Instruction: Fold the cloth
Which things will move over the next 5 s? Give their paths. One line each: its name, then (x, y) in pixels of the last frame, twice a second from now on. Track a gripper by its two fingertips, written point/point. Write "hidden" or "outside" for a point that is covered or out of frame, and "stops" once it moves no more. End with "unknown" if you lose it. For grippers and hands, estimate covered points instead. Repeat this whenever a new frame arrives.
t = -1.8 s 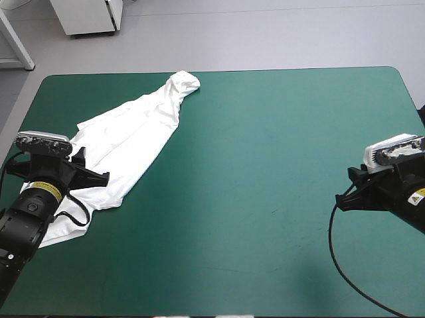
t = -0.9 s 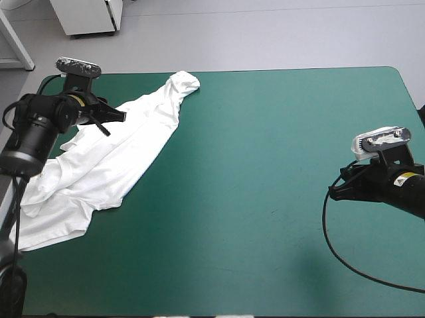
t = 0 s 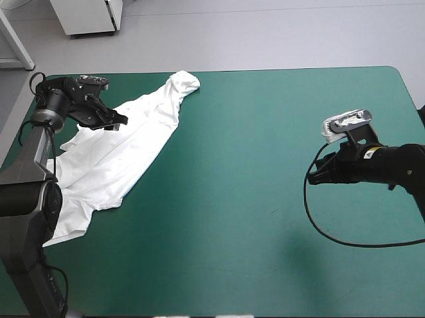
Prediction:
white t-shirt: (103, 162) (117, 163) (132, 165) (178, 179) (218, 200) (223, 208) (218, 209) stops
left gripper: (109, 129)/(118, 128) (132, 139)/(138, 138) (154, 149)/(158, 148) (209, 177)/(212, 176) (250, 206)/(253, 205) (226, 200)/(234, 194) (177, 182)/(192, 167) (143, 214)/(155, 207) (127, 224)/(137, 220) (131, 225)/(139, 218) (134, 225)/(140, 219)
right gripper: (316, 165)/(317, 161) (312, 166)/(314, 162) (308, 166)/(310, 162) (312, 169)/(314, 165) (316, 171)/(317, 167) (318, 174)/(318, 168) (321, 178)/(320, 170) (321, 178)/(320, 170) (321, 179)/(320, 170) (321, 179)/(320, 170) (319, 170)/(316, 158)

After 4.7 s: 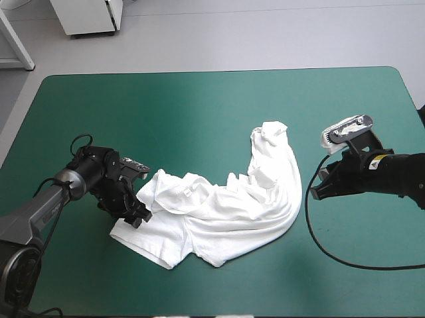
white t-shirt: (218, 209) (218, 209) (219, 209) (220, 209) (220, 210) (220, 210) (226, 186) (234, 158) (230, 176) (229, 186) (235, 187)
left gripper: (134, 227)/(142, 218) (134, 224)/(139, 220) (137, 223)/(140, 221) (141, 225)/(143, 223) (140, 227)/(143, 226) (139, 230)/(142, 228) (126, 195)/(129, 193) (110, 154)/(112, 151) (33, 109)/(32, 102) (33, 89)/(31, 81) (98, 90)/(99, 85)
right gripper: (321, 179)/(320, 170) (319, 165)/(313, 150) (308, 144)/(300, 127) (288, 129)/(281, 117) (279, 133)/(274, 125) (277, 134)/(274, 131) (302, 107)/(301, 103) (331, 74)/(331, 70) outside (402, 60)/(404, 52) (347, 77)/(348, 71)

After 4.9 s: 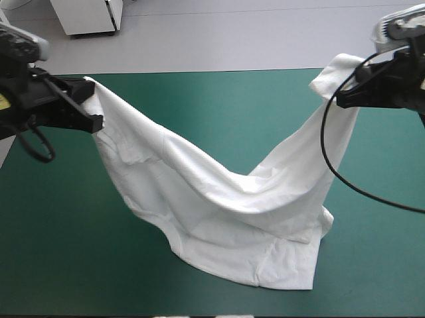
white t-shirt: (234, 189) (238, 176) (238, 180) stops
left gripper: (93, 89)/(93, 83) (121, 98)/(123, 94) (143, 116)/(146, 113) (142, 140)/(147, 135) (141, 164)/(148, 156) (140, 181)/(148, 172) (142, 179)/(148, 172) (143, 176)/(148, 172) (145, 177)/(149, 174) (148, 180)/(151, 177) (149, 181)/(152, 178)
right gripper: (356, 74)/(357, 68) (312, 89)/(312, 85) (305, 115)/(303, 111) (313, 144)/(308, 132) (321, 172)/(314, 153) (327, 195)/(317, 170) (325, 204)/(315, 180) (323, 213)/(313, 190) (318, 214)/(309, 195) (311, 212)/(304, 197) (309, 204)/(305, 198)

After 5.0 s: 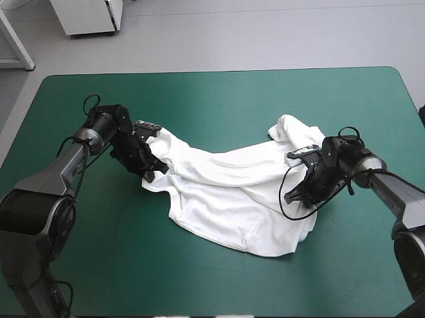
white t-shirt: (240, 183) (230, 163) (223, 153) (219, 157) (215, 162) (218, 164) (232, 163) (234, 167) stops
left gripper: (149, 182)/(153, 180) (131, 155)/(133, 152) (112, 122)/(113, 118) (93, 81)/(93, 75) (74, 39)/(72, 32) (88, 26)/(87, 19) (149, 52)/(150, 47) (174, 84)/(176, 79) (180, 102)/(180, 89) (161, 148)/(163, 132) (149, 202)/(156, 187)
right gripper: (308, 207)/(304, 201) (317, 138)/(316, 132) (325, 89)/(326, 83) (331, 69)/(333, 62) (338, 50)/(340, 42) (325, 50)/(327, 43) (285, 77)/(285, 73) (287, 94)/(286, 89) (293, 97)/(296, 86) (307, 119)/(308, 105) (324, 155)/(320, 141)

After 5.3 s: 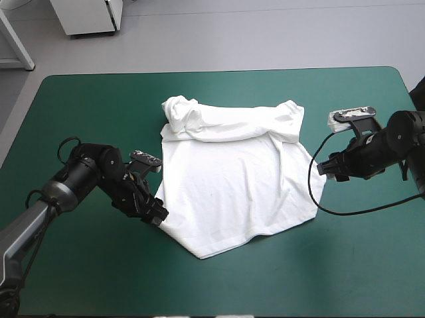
white t-shirt: (234, 170) (234, 170) (234, 170) (234, 170) (234, 170) (234, 170) (234, 170) (234, 153) (233, 129) (196, 146) (223, 176)
left gripper: (156, 225)/(163, 206) (158, 222)/(167, 206) (156, 219)/(162, 210) (153, 217)/(156, 214) (153, 217)/(156, 214) (153, 217)/(156, 214) (154, 217)/(158, 215) (136, 164)/(138, 161) (106, 86)/(108, 80) (46, 50)/(44, 42) (15, 66)/(13, 58)
right gripper: (337, 181)/(327, 169) (337, 180)/(327, 168) (335, 178)/(326, 168) (331, 176)/(323, 168) (324, 179)/(318, 172) (317, 182)/(313, 176) (316, 183)/(313, 179) (331, 134)/(330, 131) (350, 64)/(351, 59) (401, 21)/(405, 11) (406, 35)/(411, 23)

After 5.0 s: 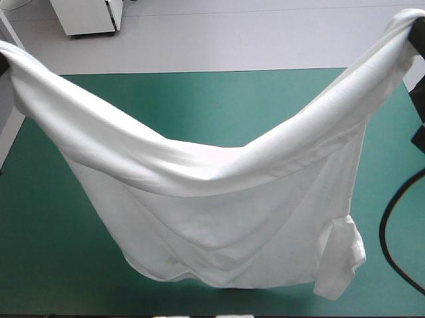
white t-shirt: (222, 176) (228, 176) (227, 181) (228, 185) stops
left gripper: (8, 68)/(5, 60) (116, 49)/(116, 44) (162, 72)/(164, 69) (166, 105)/(168, 98) (153, 134)/(154, 121) (140, 164)/(140, 143) (140, 202)/(143, 182) (141, 231)/(148, 214) (141, 229)/(147, 221) (145, 229)/(148, 227) (145, 229)/(148, 227)
right gripper: (409, 36)/(414, 24) (343, 46)/(345, 39) (305, 80)/(305, 76) (305, 107)/(302, 99) (316, 126)/(311, 111) (328, 146)/(319, 123) (337, 179)/(326, 154) (345, 208)/(333, 182) (343, 218)/(332, 195) (324, 230)/(317, 214) (319, 231)/(313, 218)

